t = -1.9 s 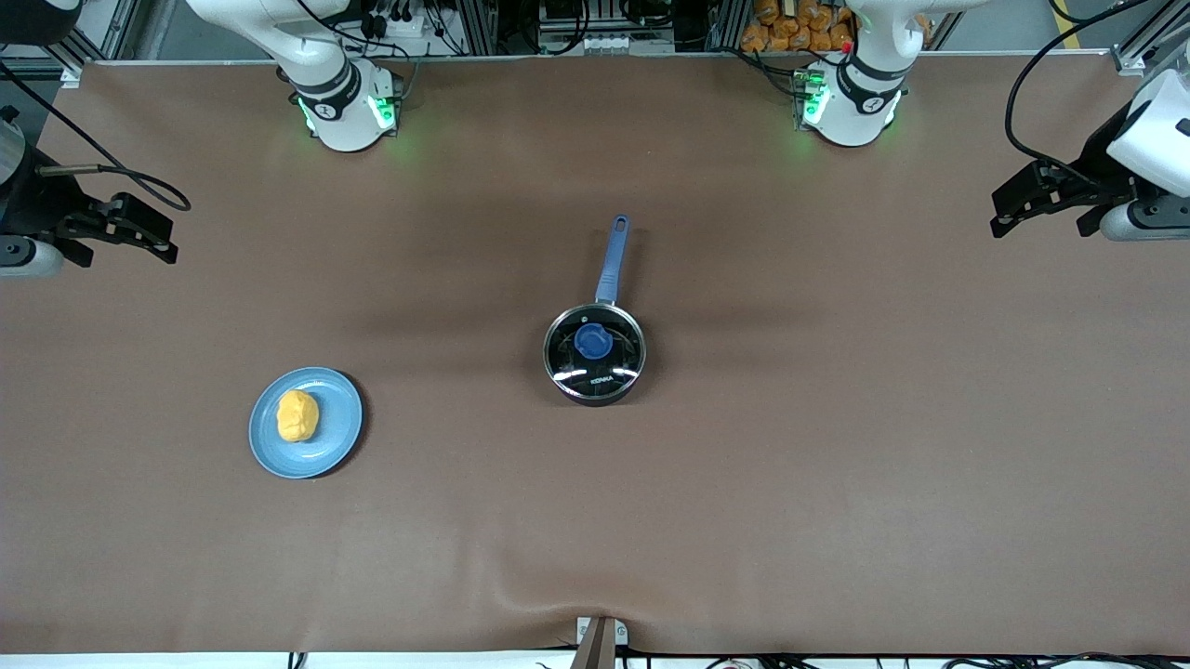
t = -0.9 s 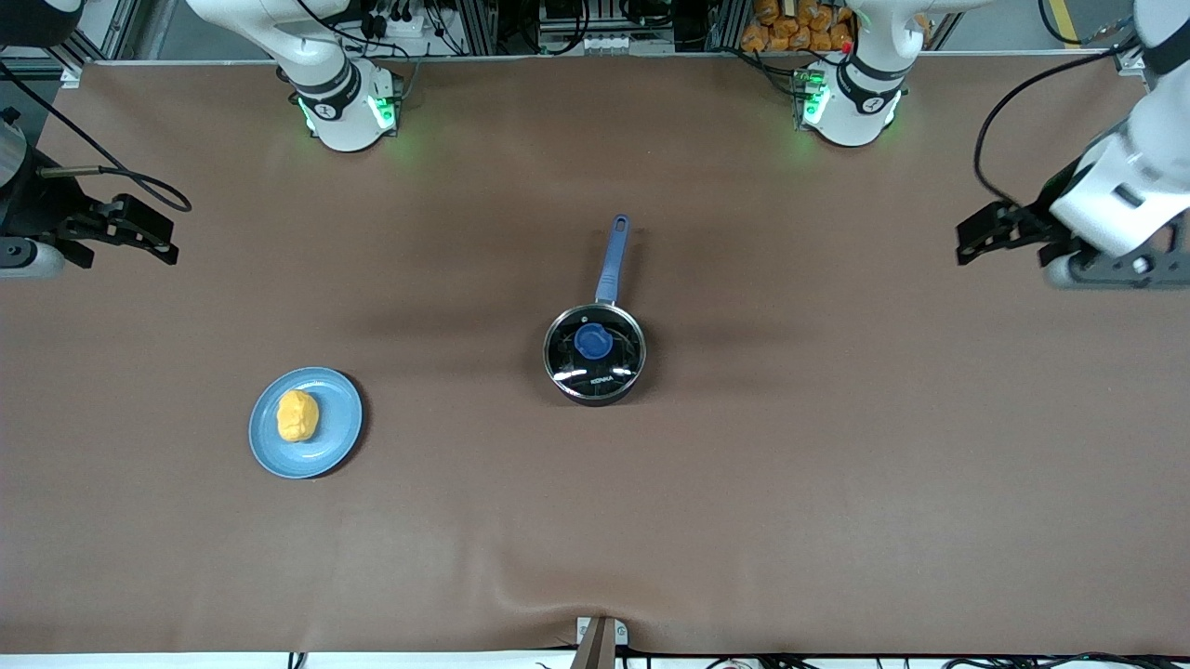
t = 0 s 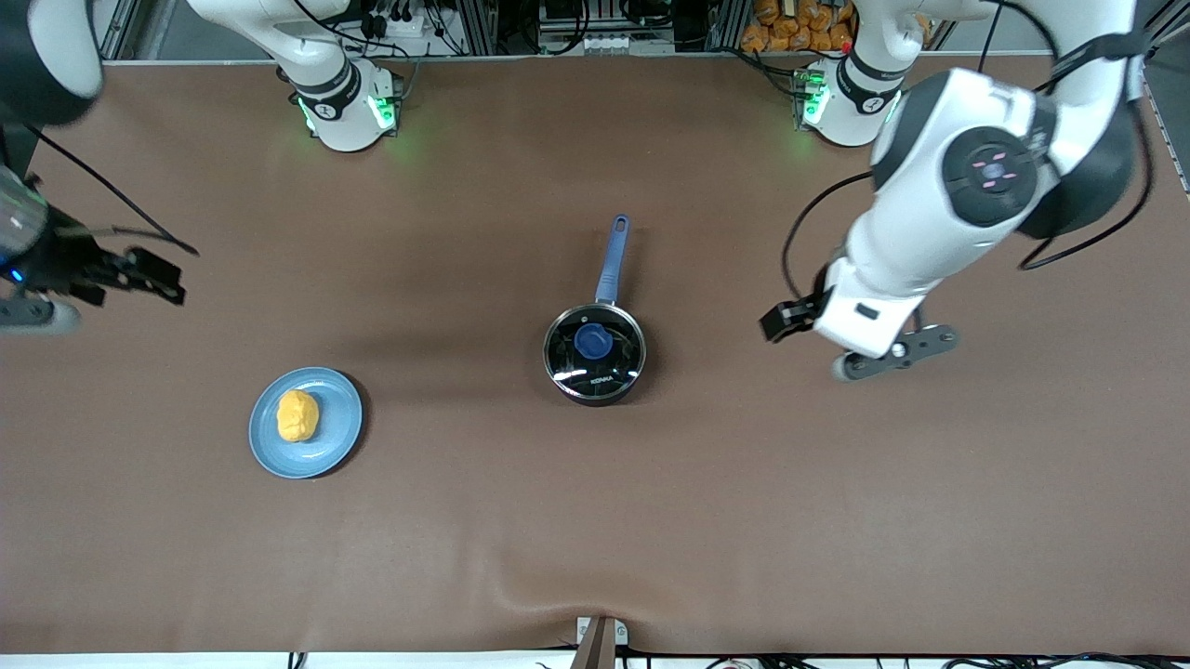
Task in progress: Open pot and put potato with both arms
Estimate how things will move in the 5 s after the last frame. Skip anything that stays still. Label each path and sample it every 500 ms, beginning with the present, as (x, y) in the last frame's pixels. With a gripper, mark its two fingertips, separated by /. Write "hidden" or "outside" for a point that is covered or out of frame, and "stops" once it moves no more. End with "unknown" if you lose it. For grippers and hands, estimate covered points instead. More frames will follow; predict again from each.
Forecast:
yellow potato: (297, 416) (297, 416) (297, 416) (297, 416) (297, 416) (297, 416) (297, 416) (297, 416) (289, 416) (273, 414) (289, 412)
glass lid with blue knob: (595, 351) (595, 351) (595, 351) (595, 351) (595, 351) (595, 351) (595, 351) (595, 351) (595, 351) (595, 354) (622, 366)
robot's left gripper: (774, 338)/(836, 318) (690, 371)/(740, 337) (635, 386)/(675, 347) (607, 378)/(645, 340) (590, 379)/(625, 340) (583, 373)/(617, 335) (580, 371)/(615, 334) (577, 367)/(612, 331) (577, 363)/(609, 332) (581, 360)/(604, 338) (595, 376)/(620, 353)
robot's right gripper: (108, 301)/(181, 300) (157, 364)/(222, 364) (204, 390)/(261, 390) (235, 412)/(288, 413) (255, 422)/(305, 423) (273, 421)/(321, 421) (278, 421)/(318, 422) (291, 422)/(318, 423) (277, 421)/(305, 421) (264, 421)/(293, 421) (264, 422)/(294, 422)

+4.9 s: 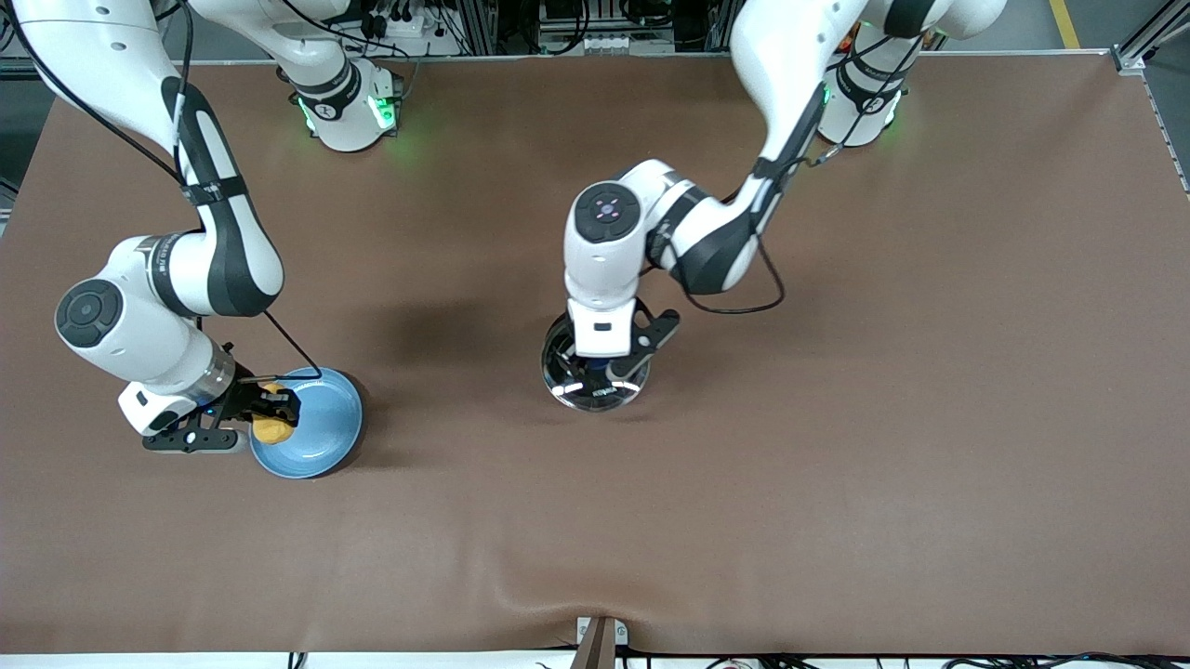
yellow potato: (273, 414) (332, 405) (449, 376) (560, 346) (584, 348) (596, 356) (599, 361) stops
glass lid with blue knob: (595, 361) (696, 381) (818, 386) (903, 373) (907, 371) (901, 373) (894, 373) (887, 372) stops
robot's left gripper: (582, 370)/(606, 347) (681, 391)/(707, 364) (818, 398)/(846, 374) (897, 383)/(926, 366) (932, 375)/(961, 364) (895, 378)/(923, 370) (884, 376)/(912, 370) (873, 376)/(908, 369) (889, 376)/(937, 368) (936, 333)/(992, 324) (975, 267)/(1038, 257)
robot's right gripper: (264, 422)/(293, 421) (311, 414)/(341, 416) (447, 378)/(476, 384) (545, 348)/(574, 352) (584, 357)/(612, 359) (588, 361)/(615, 363) (585, 370)/(612, 372) (579, 373)/(617, 376) (572, 365)/(613, 369) (507, 345)/(552, 353) (309, 302)/(380, 306)

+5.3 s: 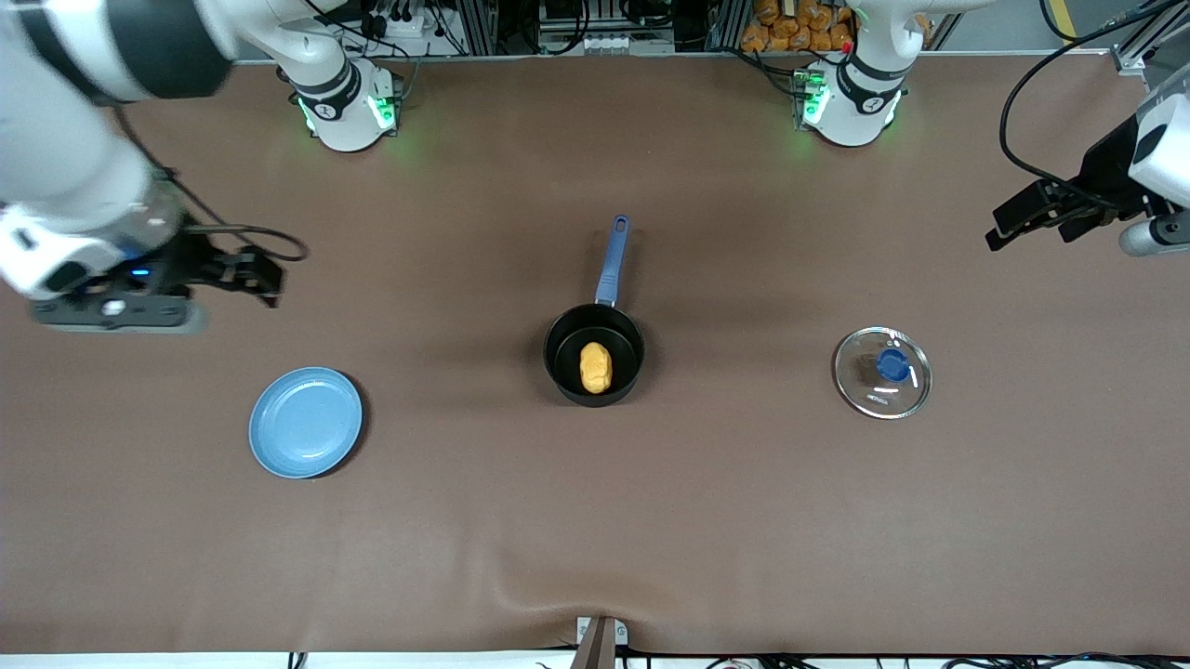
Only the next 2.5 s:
robot's left gripper: (992, 246)/(1059, 237) (1010, 225)/(1084, 215) stops
robot's right gripper: (194, 299)/(273, 300) (79, 284)/(159, 286) (67, 264)/(140, 268) (92, 279)/(158, 282) (91, 279)/(160, 280) (82, 278)/(156, 280)

